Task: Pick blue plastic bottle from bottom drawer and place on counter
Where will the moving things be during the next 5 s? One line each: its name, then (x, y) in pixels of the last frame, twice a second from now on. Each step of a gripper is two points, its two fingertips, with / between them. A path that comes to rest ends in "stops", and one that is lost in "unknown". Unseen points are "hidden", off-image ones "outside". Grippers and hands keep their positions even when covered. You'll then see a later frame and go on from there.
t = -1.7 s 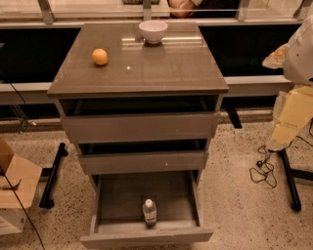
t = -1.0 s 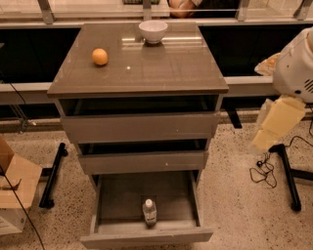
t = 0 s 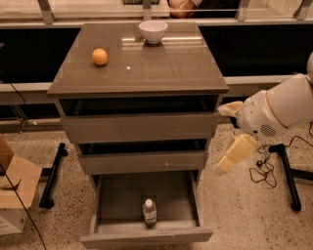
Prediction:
robot gripper: (218, 109)/(217, 172) (214, 125)/(209, 183) (209, 136)/(200, 190) (200, 147)/(188, 197) (188, 159)/(173, 206) (182, 166)/(167, 212) (176, 173)/(162, 217) (170, 180)/(156, 222) (166, 185)/(151, 223) (162, 189)/(146, 224) (156, 194)/(142, 220)

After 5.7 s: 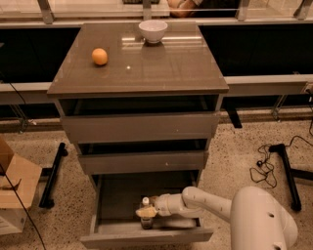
clear plastic bottle with white cap: (146, 213) (147, 208) (151, 200) (157, 184) (156, 141) (155, 125) (158, 99) (162, 68) (164, 46) (166, 33) (166, 31)
robot gripper: (145, 200)/(136, 212) (145, 195)/(137, 207) (149, 185)/(141, 199) (154, 166)/(146, 185) (151, 122)/(143, 144) (148, 106)/(141, 128) (147, 80)/(142, 105) (147, 49)/(144, 78) (148, 28)/(147, 56) (149, 16)/(149, 42) (150, 14)/(149, 40)

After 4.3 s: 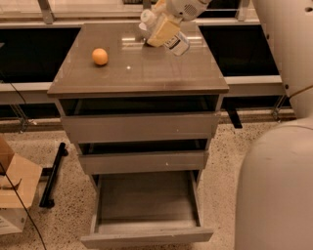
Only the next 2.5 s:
clear plastic bottle with white cap: (166, 33) (166, 31) (164, 36) (161, 44) (155, 51) (157, 54)
robot gripper: (149, 16)/(149, 43) (149, 14)/(149, 40) (149, 21)/(147, 44) (148, 32)/(145, 50) (142, 38)/(136, 53) (142, 41)/(136, 56)

